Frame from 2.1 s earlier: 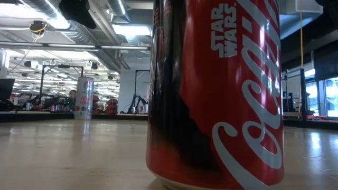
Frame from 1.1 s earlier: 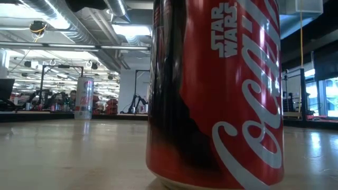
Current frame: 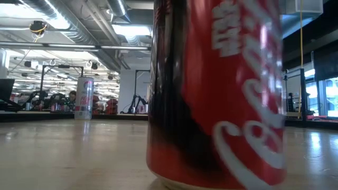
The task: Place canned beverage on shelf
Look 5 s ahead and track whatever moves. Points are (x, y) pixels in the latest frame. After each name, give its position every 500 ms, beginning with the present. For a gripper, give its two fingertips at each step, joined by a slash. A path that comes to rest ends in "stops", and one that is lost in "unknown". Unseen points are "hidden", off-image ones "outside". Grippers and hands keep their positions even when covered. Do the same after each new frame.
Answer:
red Coca-Cola Star Wars can: (217, 90) (212, 89) (197, 53) (199, 46) (207, 75) (206, 89) stops
robot's left gripper: outside outside outside outside outside outside outside outside (101, 12)/outside (125, 44)/(129, 33) (153, 70)/(156, 63)
robot's right gripper: outside/(172, 9) outside/(176, 50) outside/(178, 24) (195, 32)/(202, 38) (199, 62)/(207, 65) (200, 80)/(208, 82) (200, 80)/(211, 82) (205, 63)/(214, 67) (215, 36)/(221, 47) (224, 46)/(229, 56) (225, 47)/(229, 57)

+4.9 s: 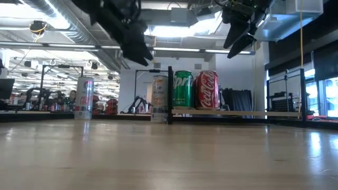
white and orange Celsius can: (160, 99) (160, 99) (160, 99) (163, 95) (166, 90) (170, 87) (173, 89) (175, 90) (175, 90) (175, 90) (187, 72)
robot's left gripper: (148, 65)/(152, 59) (159, 86)/(163, 80) (160, 88)/(163, 84) (148, 52)/(150, 44) (163, 46)/(164, 36) (175, 69)/(177, 61) (181, 69)/(185, 59) (174, 47)/(176, 32) (123, 26)/(120, 8) (120, 25)/(117, 8) (120, 25)/(117, 9)
robot's right gripper: (225, 47)/(229, 57) (225, 47)/(229, 56) (225, 47)/(228, 56) (221, 38)/(224, 52) (216, 18)/(218, 38) (211, 34)/(214, 51) (210, 35)/(213, 52) (197, 24)/(201, 43) (163, 32)/(174, 48) (165, 65)/(178, 74) (167, 51)/(173, 59)

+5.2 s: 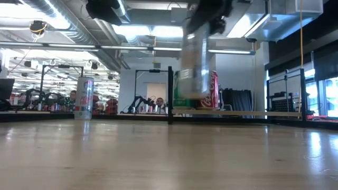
white and orange Celsius can: (194, 59) (231, 42) (237, 63) (229, 77) (223, 88) stops
robot's left gripper: (120, 25)/(117, 9) (124, 28)/(123, 15) (124, 32)/(127, 19) (125, 35)/(128, 24) (125, 36)/(129, 25) (125, 36)/(129, 25) (125, 36)/(129, 27) (125, 36)/(130, 28) (131, 28)/(136, 13) (132, 16)/outside (97, 6)/outside
robot's right gripper: (186, 31)/(190, 40) (229, 21)/(227, 28) (234, 46)/(231, 50) (224, 66)/(223, 69) (220, 73)/(218, 76) (221, 73)/(220, 77) (221, 72)/(220, 76) (224, 63)/(223, 66) (222, 36)/(221, 44) (216, 8)/(208, 20) outside

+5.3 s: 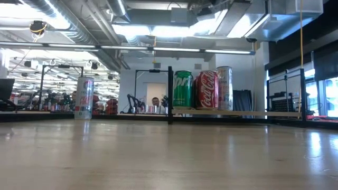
white and orange Celsius can: hidden hidden hidden hidden hidden hidden hidden (66, 36) (138, 59) (144, 77) (145, 80)
robot's left gripper: outside outside outside outside outside outside outside (81, 9)/outside (143, 41)/(135, 28) (151, 54)/(137, 40) (158, 32)/(140, 5)
robot's right gripper: outside outside outside outside outside outside outside outside/(252, 14) outside/(305, 48) outside/(307, 52) outside/(302, 49)

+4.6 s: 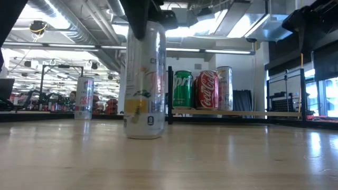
white and orange Celsius can: (145, 80) (145, 80) (145, 80) (145, 80) (145, 80) (145, 80) (145, 80) (145, 80) (156, 58) (205, 38) (233, 45)
robot's left gripper: (151, 55)/(135, 38) (159, 18)/outside outside outside outside outside outside outside outside outside outside
robot's right gripper: outside/(306, 52) (329, 16)/(294, 43) outside outside outside (128, 1)/(146, 24) (128, 14)/(145, 35) (123, 40)/(142, 55) (133, 35)/(147, 47) (191, 5)/(199, 15) (240, 34)/(247, 39)

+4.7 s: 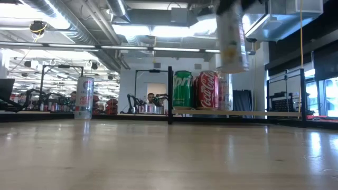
white and orange Celsius can: (232, 35) (234, 52) (237, 70) (230, 85) stops
white and pink Celsius can: (84, 98) (84, 98) (84, 98) (84, 98) (84, 98) (84, 98) (84, 98) (84, 98) (84, 98) (84, 98) (90, 93)
robot's left gripper: outside outside (109, 13)/(117, 4) (115, 14)/(124, 6) (116, 14)/(124, 5) (116, 14)/(125, 5) (115, 34)/(127, 26) (91, 57)/(104, 58) (84, 73)/(97, 75) (81, 80)/(94, 84) (86, 85)/(93, 86)
robot's right gripper: (217, 13)/(224, 19) (242, 39)/(248, 44) (239, 56)/(245, 59) (224, 68)/(230, 71) (221, 69)/(230, 73) (222, 54)/(233, 61) (210, 26)/(220, 38) (207, 34)/(217, 44) (207, 40)/(217, 49) stops

